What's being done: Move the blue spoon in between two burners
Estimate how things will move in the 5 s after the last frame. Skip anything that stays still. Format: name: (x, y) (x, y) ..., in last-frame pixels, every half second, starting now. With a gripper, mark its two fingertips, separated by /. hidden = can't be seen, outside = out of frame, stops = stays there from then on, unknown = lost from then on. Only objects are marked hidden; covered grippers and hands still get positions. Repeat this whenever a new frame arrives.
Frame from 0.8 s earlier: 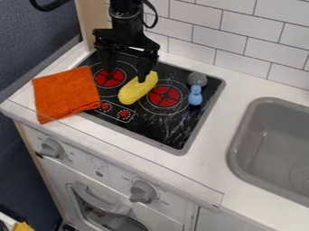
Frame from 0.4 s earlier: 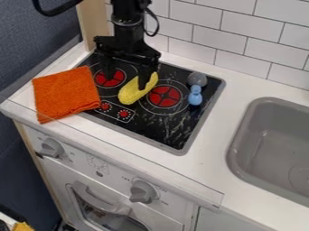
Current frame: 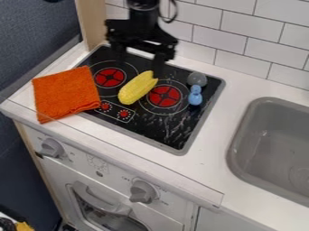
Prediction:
blue spoon with grey bowl: (196, 88) (196, 88) (196, 88) (196, 89) (204, 88) (202, 86) (190, 81) (179, 98) (166, 101) (154, 96) (141, 88)
yellow toy corn cob: (138, 87) (138, 87) (138, 87) (138, 87) (138, 87) (138, 87) (138, 87) (138, 87) (138, 88) (134, 86) (123, 76)
black robot gripper: (119, 63)/(156, 78) (160, 71)/(198, 79) (182, 84)/(217, 93) (184, 97)/(218, 106) (194, 99)/(215, 105) (192, 97)/(209, 101) (181, 94)/(199, 95) (171, 114)/(191, 112) (159, 116)/(178, 113) (147, 113)/(165, 109) (135, 105)/(153, 101)

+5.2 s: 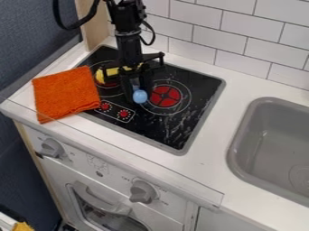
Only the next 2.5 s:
blue spoon with grey bowl: (136, 85) (129, 74) (126, 71) (129, 79) (133, 85) (136, 90)
yellow toy corn cob: (119, 71) (114, 60) (112, 53) stops
black robot gripper: (130, 102)/(147, 97) (124, 91)/(141, 87) (121, 87)/(137, 83) (123, 92)/(144, 89) (126, 93)/(155, 92) (128, 94)/(163, 94)

